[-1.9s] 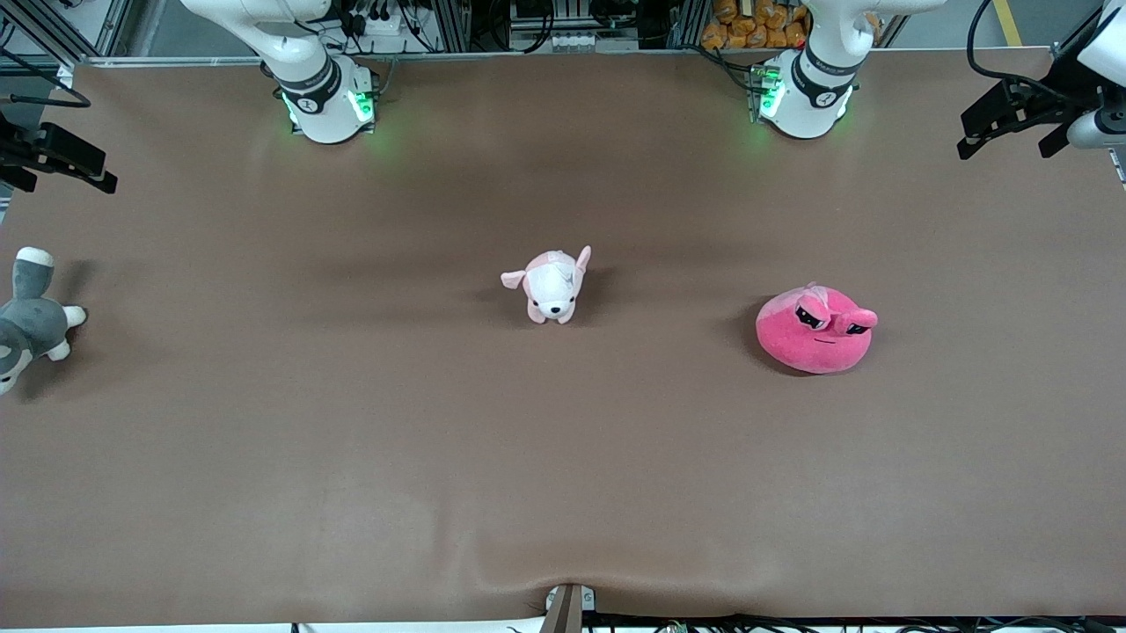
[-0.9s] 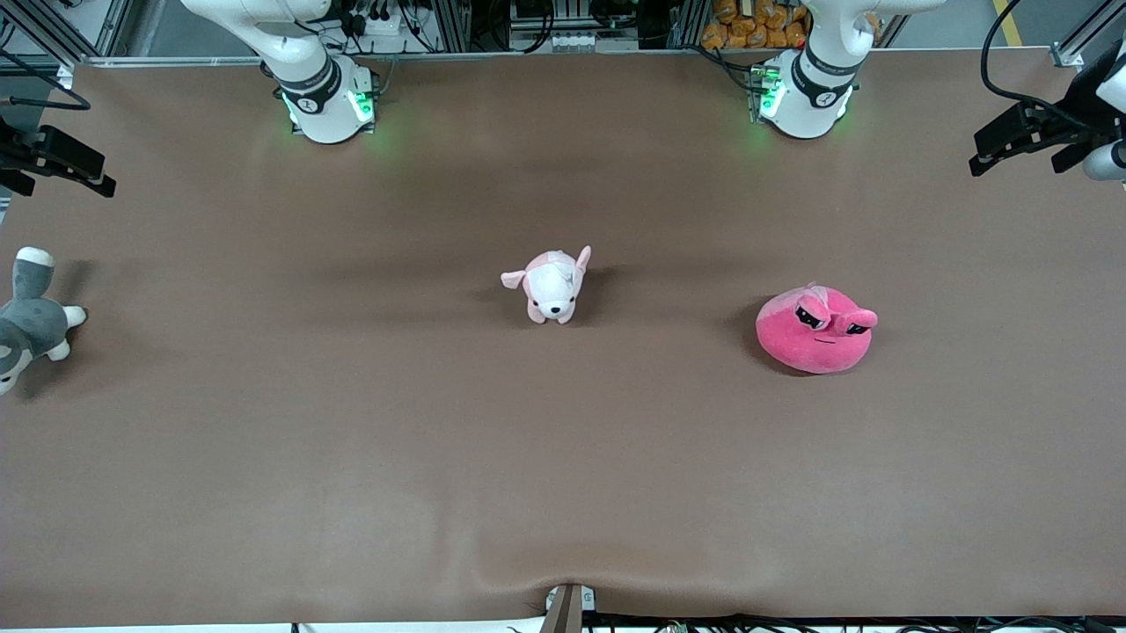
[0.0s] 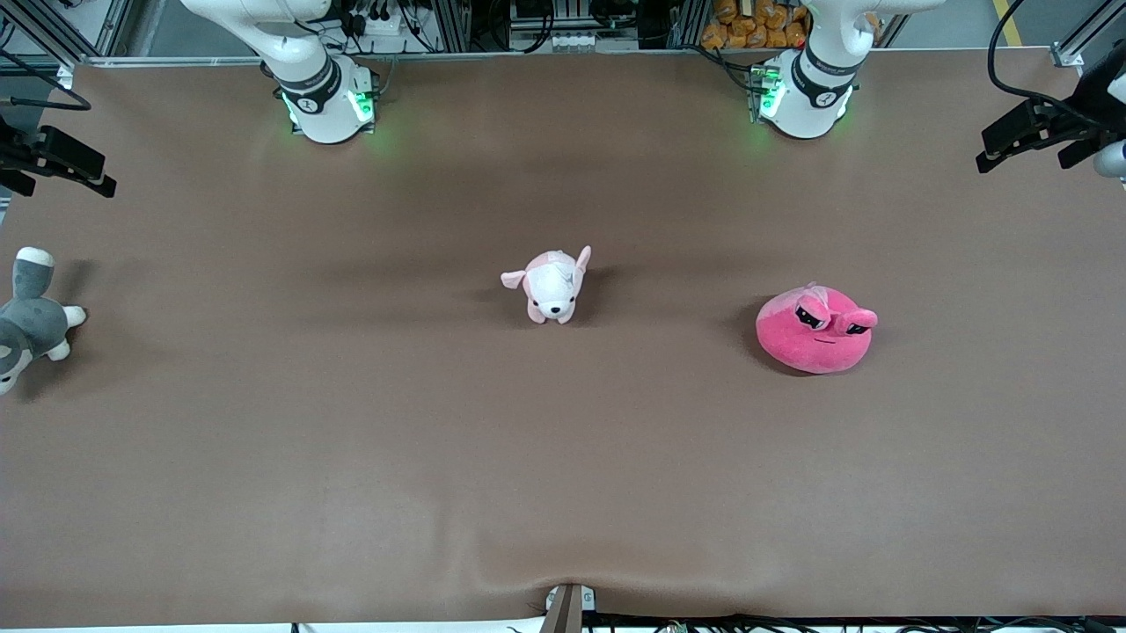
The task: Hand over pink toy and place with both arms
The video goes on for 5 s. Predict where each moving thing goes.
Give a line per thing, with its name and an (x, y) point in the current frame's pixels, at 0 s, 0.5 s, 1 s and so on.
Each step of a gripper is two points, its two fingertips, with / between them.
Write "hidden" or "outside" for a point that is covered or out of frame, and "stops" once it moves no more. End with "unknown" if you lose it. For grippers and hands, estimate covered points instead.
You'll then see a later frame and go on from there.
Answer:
robot's left gripper: (985, 169)/(1062, 163) (990, 168)/(1067, 160) (991, 166)/(1068, 158) (995, 161)/(1073, 153) (993, 165)/(1068, 155) (985, 190)/(1052, 167) (966, 260)/(1008, 216) (935, 295)/(949, 241) (888, 339)/(876, 284) (873, 333)/(860, 280) (865, 334)/(852, 286)

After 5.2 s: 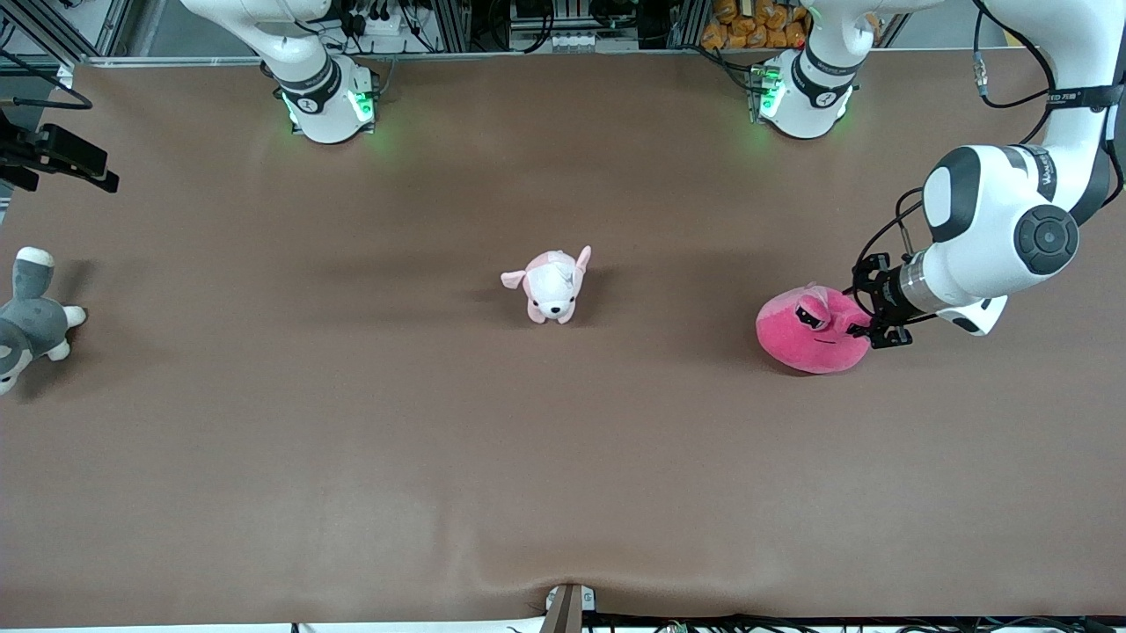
bright pink round plush toy: (815, 329) (814, 330) (812, 332) (771, 318) (680, 286) (590, 253) (513, 233) (474, 240) (456, 238) stops
robot's left gripper: (862, 330)/(851, 289) (853, 322)/(849, 311) (852, 320)/(850, 313) (820, 307)/(818, 300) (729, 276)/(727, 268) (614, 222)/(612, 215) (517, 197)/(516, 190) (473, 204)/(470, 197) (459, 207)/(456, 200) stops
robot's right gripper: (39, 184)/(114, 185) (44, 176)/(118, 177) (44, 176)/(118, 178) (44, 176)/(118, 178) (44, 176)/(118, 177) (46, 177)/(120, 177) (95, 191)/(167, 186) (214, 227)/(269, 198) (335, 222)/(381, 181) (391, 226)/(433, 184) (398, 221)/(422, 196)

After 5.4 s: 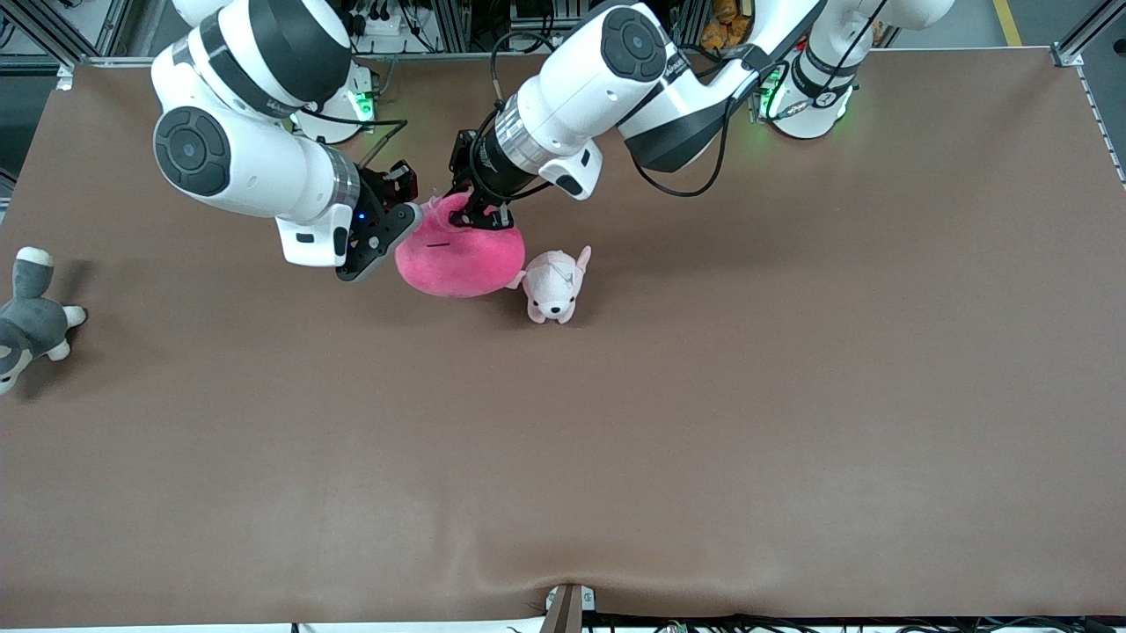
bright pink round plush toy: (459, 248) (394, 274) (325, 291) (271, 310) (248, 324) stops
robot's left gripper: (456, 216)/(449, 198) (502, 258)/(484, 201) (622, 306)/(629, 247) (750, 317)/(776, 265) (888, 239)/(946, 213) (928, 179)/(998, 167) (948, 162)/(1020, 151) (958, 167)/(1030, 156) (960, 178)/(1032, 167) (988, 168)/(1063, 156) (1013, 159)/(1089, 146)
robot's right gripper: (407, 213)/(413, 207) (368, 227)/(374, 222) (276, 247)/(281, 243) (222, 277)/(225, 273) (195, 304)/(197, 298) (200, 307)/(201, 292) (169, 329)/(175, 282) (139, 328)/(166, 283) (105, 316)/(155, 291) (86, 296)/(148, 291) (103, 249)/(160, 261)

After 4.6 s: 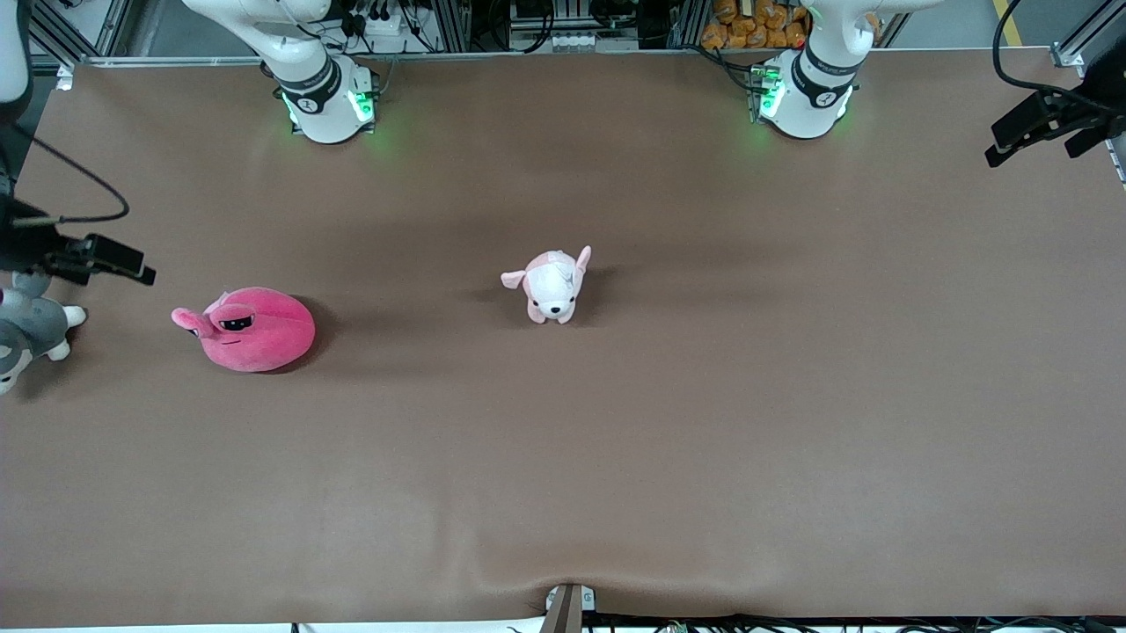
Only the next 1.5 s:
robot's left gripper: (995, 163)/(1071, 152) (1021, 154)/(1098, 141) (1020, 146)/(1098, 133) (985, 147)/(1065, 141)
robot's right gripper: (89, 280)/(150, 280) (94, 241)/(152, 253) (71, 204)/(136, 208) (83, 191)/(151, 191)

